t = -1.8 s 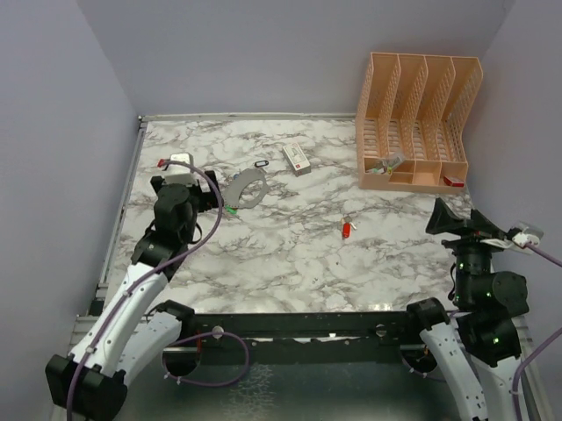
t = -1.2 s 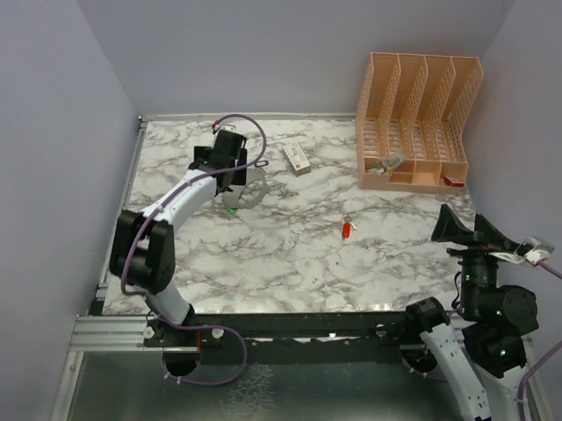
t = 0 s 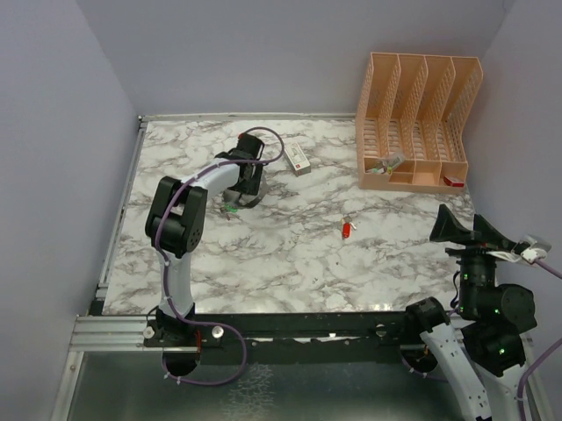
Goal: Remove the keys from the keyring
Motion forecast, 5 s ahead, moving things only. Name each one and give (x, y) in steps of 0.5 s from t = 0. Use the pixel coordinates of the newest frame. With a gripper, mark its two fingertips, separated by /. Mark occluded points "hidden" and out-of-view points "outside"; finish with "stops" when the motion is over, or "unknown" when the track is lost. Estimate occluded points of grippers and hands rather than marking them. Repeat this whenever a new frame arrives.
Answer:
large grey metal keyring with tagged keys: (245, 189) (239, 186) (234, 182) (232, 194) (242, 208) (246, 217) (250, 227) (252, 231) (252, 230) (258, 227) (268, 223)
robot's left gripper: (224, 187)/(247, 192) (218, 188)/(235, 190) (215, 188)/(228, 188) (214, 202)/(227, 202) (226, 213)/(239, 213) (250, 217)/(253, 216) (253, 217)/(270, 218) (233, 224)/(254, 227) (229, 226)/(250, 229) (239, 225)/(253, 226) (256, 224)/(269, 223)
robot's right gripper: (444, 203)/(477, 212) (444, 203)/(477, 212) (444, 203)/(477, 212) (444, 203)/(477, 212) (419, 201)/(450, 203) (349, 213)/(371, 214) (336, 212)/(355, 216) (336, 213)/(356, 215) (337, 216)/(358, 216) (336, 218)/(357, 218) (327, 223)/(344, 226)

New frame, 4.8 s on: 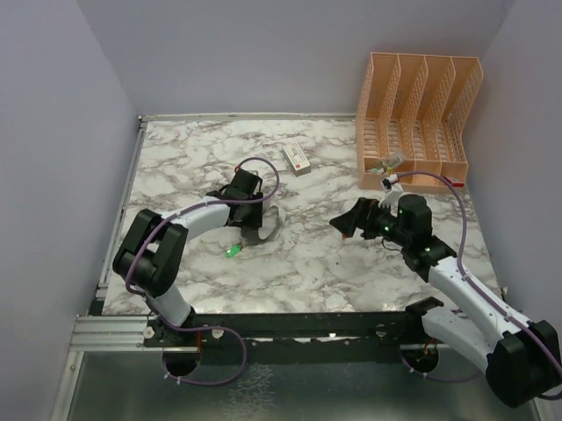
large grey metal keyring with tagged keys: (261, 225) (277, 220) (278, 222) (279, 223) (288, 217) (306, 208) (311, 218) (307, 231) (303, 235) (297, 230) (284, 211)
robot's left gripper: (247, 224)/(261, 224) (263, 226)/(275, 225) (266, 230)/(278, 228) (266, 232)/(277, 231) (252, 209)/(275, 211) (245, 182)/(271, 198) (272, 179)/(287, 206) (285, 201)/(290, 226) (292, 222)/(293, 226) (286, 224)/(286, 224) (270, 206)/(270, 206)
robot's right gripper: (332, 220)/(351, 221) (320, 221)/(336, 225) (300, 213)/(313, 218) (290, 219)/(292, 221) (297, 210)/(297, 210) (315, 201)/(315, 201) (322, 207)/(322, 207) (315, 222)/(315, 222) (311, 227)/(311, 226) (309, 222)/(314, 209) (299, 219)/(309, 203)

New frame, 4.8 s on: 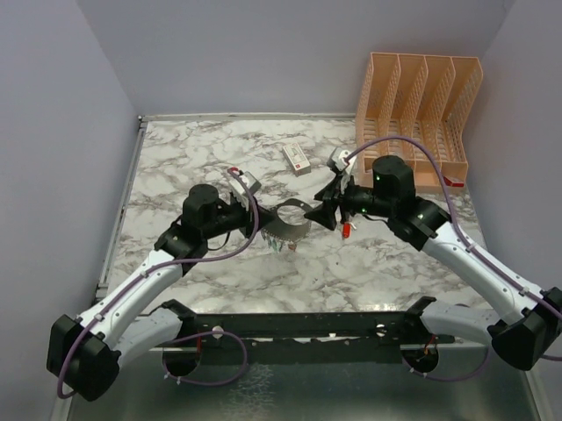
large grey metal keyring with tagged keys: (288, 221) (278, 196) (275, 189) (273, 183) (271, 179) (272, 178) (266, 180) (264, 203) (269, 231) (279, 230) (282, 225)
robot's left gripper: (276, 216)/(276, 216) (263, 198)/(263, 198) (258, 190)/(258, 190) (256, 188)/(256, 188) (255, 185)/(255, 185) (255, 185)/(255, 185) (248, 185)/(248, 185) (249, 207)/(249, 207) (241, 201)/(247, 202) (255, 197)/(268, 207) (270, 211)/(280, 226)
robot's right gripper: (305, 215)/(314, 198) (285, 225)/(294, 210) (259, 237)/(266, 224) (252, 226)/(260, 214) (248, 220)/(257, 210) (251, 212)/(254, 209) (254, 219)/(255, 218) (266, 235)/(267, 234) (284, 239)/(284, 238) (290, 236)/(290, 235) (293, 231)/(294, 231)

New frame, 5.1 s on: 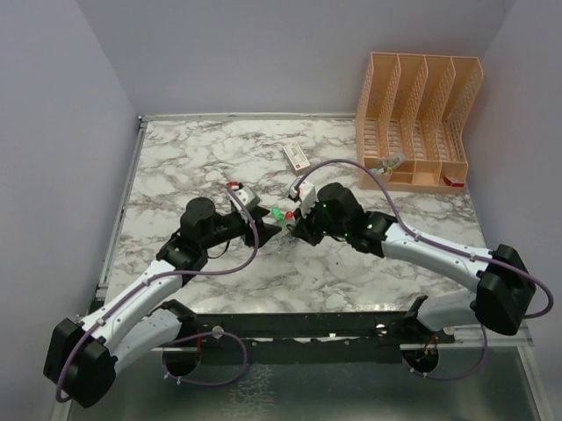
large grey metal keyring with tagged keys: (283, 225) (283, 226) (283, 228) (281, 233) (281, 235) (282, 234) (283, 232) (284, 234) (283, 235) (281, 236) (278, 236)
robot's left gripper: (272, 212)/(282, 227) (280, 220)/(286, 230) (282, 223)/(289, 234) (274, 214)/(282, 224) (274, 215)/(284, 226) (285, 219)/(291, 228) (287, 226)/(287, 226) (286, 233)/(286, 233) (284, 238)/(284, 238) (276, 224)/(279, 232) (269, 213)/(278, 228)
robot's right gripper: (293, 232)/(293, 231) (292, 233)/(293, 232) (292, 231)/(293, 231) (293, 225)/(293, 225) (292, 225)/(293, 225) (293, 226)/(294, 226) (302, 229)/(303, 229) (303, 236)/(303, 235) (299, 239)/(299, 238) (298, 244)/(299, 243) (290, 241)/(291, 240)

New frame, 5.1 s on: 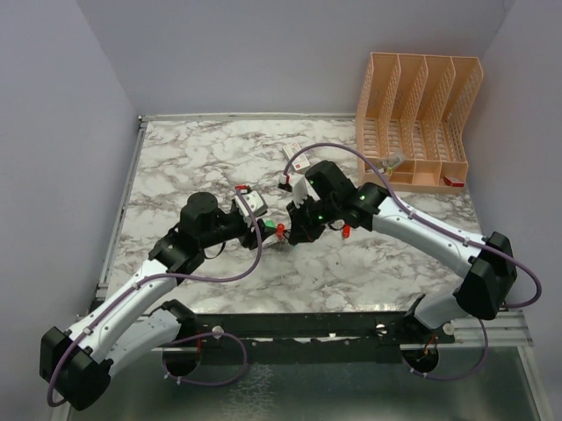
large grey metal keyring with tagged keys: (278, 236) (280, 239) (283, 241) (283, 244) (283, 247) (284, 247) (287, 249) (285, 249) (280, 245) (281, 242) (286, 241)
robot's left gripper: (269, 213)/(278, 229) (281, 221)/(288, 238) (289, 231)/(292, 239) (294, 237)/(295, 244) (296, 246)/(296, 247) (297, 246)/(297, 248) (298, 239)/(298, 239) (292, 220)/(292, 220) (291, 218)/(291, 218) stops
robot's right gripper: (290, 241)/(291, 240) (293, 243)/(293, 243) (294, 245)/(294, 245) (295, 249)/(295, 248) (294, 249)/(294, 248) (294, 250)/(294, 249) (298, 244)/(301, 237) (298, 240)/(304, 232) (287, 227)/(291, 221) (284, 223)/(286, 220) (288, 223)/(288, 222)

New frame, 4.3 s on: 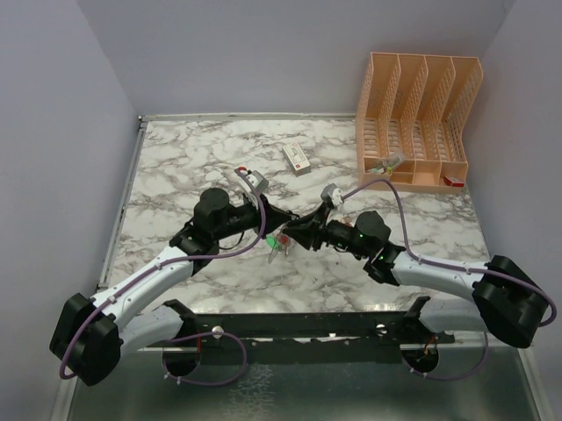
large grey metal keyring with tagged keys: (278, 243) (284, 242) (290, 240) (291, 244) (286, 246) (282, 245) (286, 241) (286, 244) (290, 253) stops
robot's left gripper: (292, 216)/(292, 216) (293, 214)/(293, 214) (291, 217)/(291, 217) (292, 216)/(292, 216) (295, 218)/(295, 218) (296, 219)/(296, 220) (292, 207)/(298, 221) (292, 212)/(295, 232) (298, 216)/(299, 235) (303, 230)/(303, 235) (305, 233)/(305, 235)
robot's right gripper: (284, 228)/(287, 222) (286, 221)/(286, 220) (296, 225)/(298, 221) (303, 225)/(308, 216) (299, 224)/(301, 215) (300, 221)/(300, 221) (303, 221)/(303, 220) (307, 226)/(307, 226) (306, 230)/(306, 230) stops

